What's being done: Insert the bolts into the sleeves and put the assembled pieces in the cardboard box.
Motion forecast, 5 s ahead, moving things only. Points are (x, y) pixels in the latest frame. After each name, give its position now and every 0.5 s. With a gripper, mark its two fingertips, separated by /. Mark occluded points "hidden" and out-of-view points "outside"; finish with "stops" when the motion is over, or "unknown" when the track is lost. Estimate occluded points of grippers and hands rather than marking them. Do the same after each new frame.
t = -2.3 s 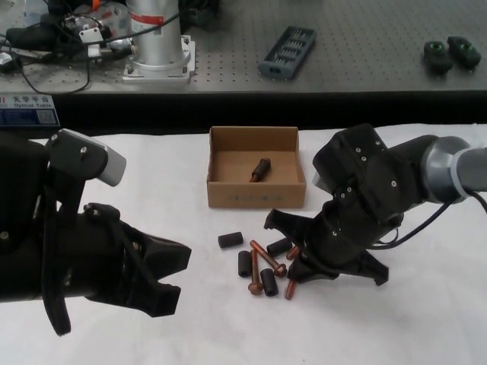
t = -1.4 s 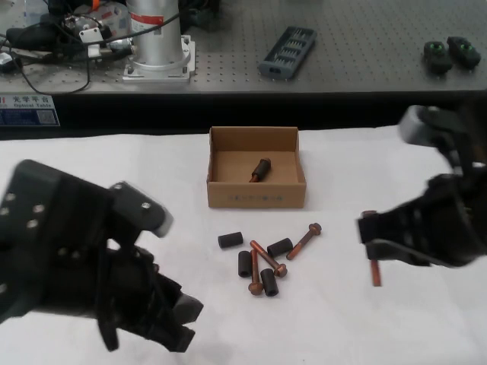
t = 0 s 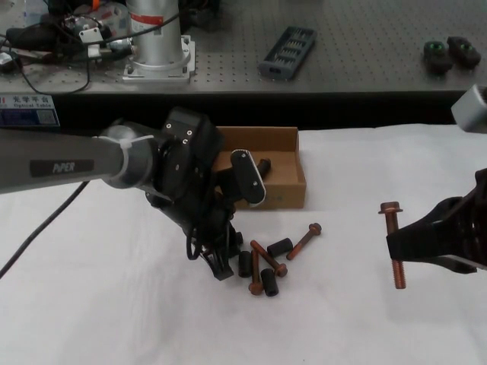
copper bolt: (395, 245) (395, 245) (389, 208) (368, 156) (331, 135) (309, 128) (305, 117) (300, 119) (294, 127) (283, 141) (272, 151)
black sleeve: (231, 240) (231, 242) (222, 229) (240, 225) (268, 206) (282, 190) (282, 174) (280, 166) (277, 160) (278, 152) (279, 135)
left gripper: (233, 255)/(227, 230) (234, 249)/(230, 234) (225, 237)/(224, 224) (240, 235)/(243, 222) (274, 215)/(268, 203) (288, 202)/(282, 190) (290, 185)/(282, 173) (289, 175)/(281, 165) (287, 169)/(279, 158) (285, 163)/(278, 152) (279, 148)/(275, 138)
right gripper: (391, 240)/(390, 249) (391, 240)/(390, 249) (386, 205)/(385, 212) (365, 153)/(364, 162) (329, 131)/(327, 139) (307, 125)/(305, 132) (303, 113)/(301, 120) (299, 116)/(297, 124) (296, 126)/(294, 134) (287, 140)/(284, 149) (283, 149)/(279, 159)

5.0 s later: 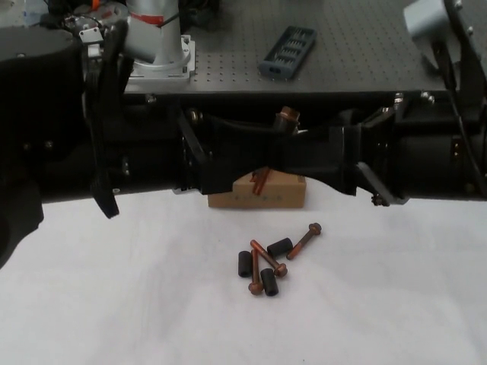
copper bolt: (273, 151) (253, 158) (244, 151) (239, 149) (249, 168) stops
black sleeve: (280, 135) (257, 148) (250, 142) (245, 141) (253, 163) stops
left gripper: (280, 148)/(276, 138) (263, 157)/(257, 146) (252, 150)/(253, 140) (242, 144)/(249, 134) (234, 144)/(251, 129) (242, 153)/(258, 123) (214, 244)/(233, 230) (176, 348)/(174, 319) (186, 321)/(190, 285) stops
right gripper: (277, 145)/(272, 155) (375, 209)/(378, 219) (412, 238)/(415, 247) (442, 261)/(445, 270) (442, 260)/(445, 270) (442, 260)/(445, 270) (445, 259)/(447, 269) (443, 256)/(445, 266) (426, 236)/(428, 246) (330, 236)/(358, 252) (288, 216)/(310, 230)

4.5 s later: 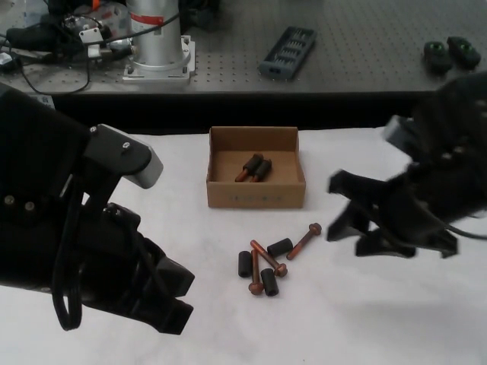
copper bolt: (304, 241) (304, 241) (304, 241) (304, 241) (306, 244) (308, 248) (341, 214) (419, 232) (459, 244) (458, 248) (456, 249)
left gripper: (187, 320)/(191, 284) (187, 320)/(191, 284) (186, 322)/(190, 284) (184, 325)/(190, 285) (183, 328)/(190, 285) (183, 330)/(190, 285) (183, 319)/(196, 262) (202, 339)/(214, 304) (229, 280)/(218, 260) (252, 271)/(213, 261) (252, 265)/(211, 259)
right gripper: (330, 236)/(358, 252) (288, 216)/(310, 230) (295, 233)/(317, 246) (292, 234)/(313, 247) (297, 240)/(312, 249) (302, 245)/(310, 250) (333, 210)/(340, 216) (409, 221)/(412, 230) (448, 232)/(450, 242) (446, 236)/(448, 247) (444, 238)/(446, 249)

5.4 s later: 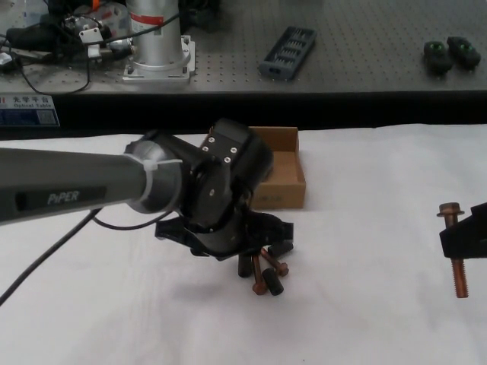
copper bolt: (456, 249) (456, 249) (457, 249) (457, 249) (457, 249) (452, 227) (388, 158) (325, 120) (303, 116) stops
black sleeve: (245, 264) (245, 264) (243, 264) (240, 265) (242, 265) (253, 239) (271, 224) (279, 204) (283, 182) (285, 174) (285, 174)
left gripper: (250, 253)/(205, 249) (251, 259)/(206, 254) (250, 264)/(209, 260) (248, 267)/(218, 263) (249, 268)/(234, 268) (260, 242)/(246, 240) (279, 233)/(268, 225) (288, 216)/(279, 205) (291, 194)/(281, 180) (293, 186)/(282, 171) (293, 184)/(282, 170)
right gripper: (444, 238)/(446, 249) (444, 238)/(446, 249) (445, 238)/(446, 248) (445, 237)/(447, 248) (445, 237)/(447, 248) (440, 217)/(442, 227) (381, 147)/(381, 156) (320, 107)/(319, 117) (299, 102)/(298, 112) stops

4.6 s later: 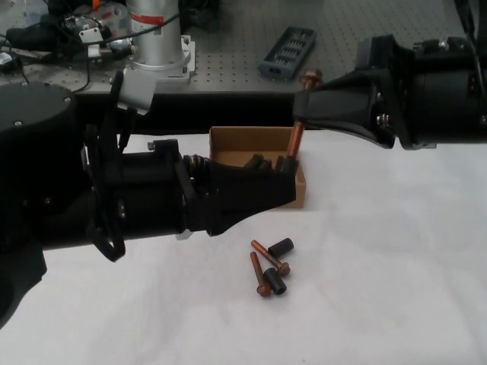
copper bolt: (249, 168) (249, 168) (249, 168) (249, 168) hidden (249, 168) (249, 168) (246, 168) (239, 165) (234, 160) (234, 160)
black sleeve: (253, 163) (253, 163) (253, 163) hidden hidden (253, 163) (253, 163) (251, 164) (244, 161) (239, 156) (239, 156)
copper bolt: (301, 115) (299, 116) (294, 138) (289, 138) (274, 158) (249, 157) (256, 133) (258, 154) (254, 178) (256, 181) (261, 182)
black sleeve: (285, 174) (285, 173) (288, 174) (284, 167) (275, 151) (252, 143) (260, 123) (262, 148) (257, 174) (259, 178) (265, 179)
copper bolt with black sleeve: (260, 171) (260, 171) (260, 171) hidden hidden (260, 171) (260, 171) (262, 172) (273, 176) (285, 179) (285, 179)
left gripper: (293, 186)/(282, 171) (293, 184)/(282, 170) (295, 185)/(284, 170) (295, 178)/(283, 164) (282, 163)/(274, 153) (260, 154)/(251, 145) (264, 131)/(259, 122) (262, 149)/(269, 138) (251, 153)/(271, 139) (238, 136)/(259, 123) (188, 194)/(194, 177)
right gripper: (298, 101)/(297, 111) (295, 101)/(294, 111) (290, 125)/(288, 135) (285, 127)/(284, 137) (279, 149)/(277, 160) (335, 165)/(336, 177) (439, 218)/(458, 243) (466, 229)/(485, 261) (466, 229)/(485, 261) (472, 237)/(485, 268) outside

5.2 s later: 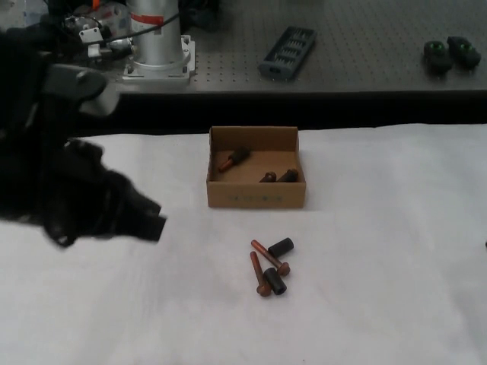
left gripper: (161, 230)/(158, 211) (126, 259)/(135, 221) (126, 259)/(135, 221) (126, 259)/(135, 221) (126, 260)/(135, 221) (126, 260)/(135, 221) (126, 261)/(135, 221) (126, 262)/(135, 221) (126, 262)/(135, 221) (126, 263)/(135, 221) (125, 265)/(135, 221)
right gripper: outside (474, 262)/(485, 296) (404, 246)/(419, 275) (335, 230)/(350, 254) (307, 236)/(311, 257) (286, 242)/(286, 259) (285, 253)/(279, 268) (286, 257)/(279, 270) (287, 259)/(282, 271) (284, 259)/(279, 270) (281, 260)/(275, 268)

